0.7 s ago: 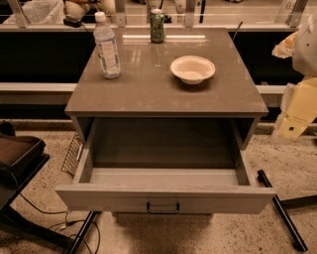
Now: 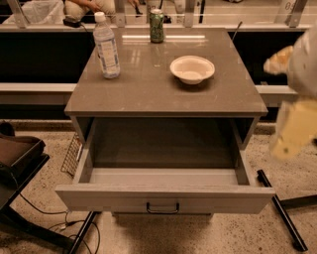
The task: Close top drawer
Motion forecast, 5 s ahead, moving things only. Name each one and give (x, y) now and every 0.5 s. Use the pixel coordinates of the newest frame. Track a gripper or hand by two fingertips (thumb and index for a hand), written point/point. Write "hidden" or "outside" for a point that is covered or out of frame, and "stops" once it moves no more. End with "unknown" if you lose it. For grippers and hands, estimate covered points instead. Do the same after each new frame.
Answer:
gray drawer with black handle: (165, 165) (165, 165) (165, 165) (165, 165) (165, 165) (165, 165) (165, 161) (164, 155) (163, 150) (163, 146) (163, 139)
robot gripper with yellow fingers: (265, 68)/(276, 155) (258, 134)/(263, 183) (251, 199)/(249, 211) (244, 212)/(245, 225) (237, 215)/(237, 228) (212, 213)/(211, 223) (196, 204)/(195, 213) (186, 195)/(184, 203) (179, 185)/(177, 193) (175, 178)/(173, 187) (172, 163)/(170, 171)
human hand on the left: (100, 8)/(101, 12) (99, 10)/(100, 13) (99, 11)/(99, 15) (99, 10)/(99, 13) (100, 7)/(102, 10) (98, 4)/(100, 8) (99, 4)/(101, 8) (99, 4)/(101, 8) (96, 3)/(98, 7) (99, 4)/(101, 8) (105, 5)/(107, 9)
human hand on the right: (134, 7)/(138, 7) (139, 10)/(143, 11) (144, 13)/(148, 15) (135, 12)/(139, 14) (109, 8)/(111, 12) (105, 8)/(108, 13) (103, 8)/(105, 12) (102, 7)/(104, 12) (99, 6)/(101, 11) (102, 6)/(103, 10) (106, 6)/(108, 11)

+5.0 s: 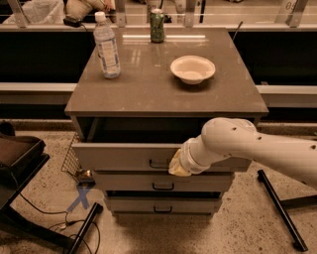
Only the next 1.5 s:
gray drawer with black handle: (163, 139) (163, 135) (163, 133) (162, 132)
robot gripper with yellow fingers: (172, 163)/(170, 171) (172, 161)/(170, 169) (171, 158)/(169, 166) (171, 156)/(168, 164)

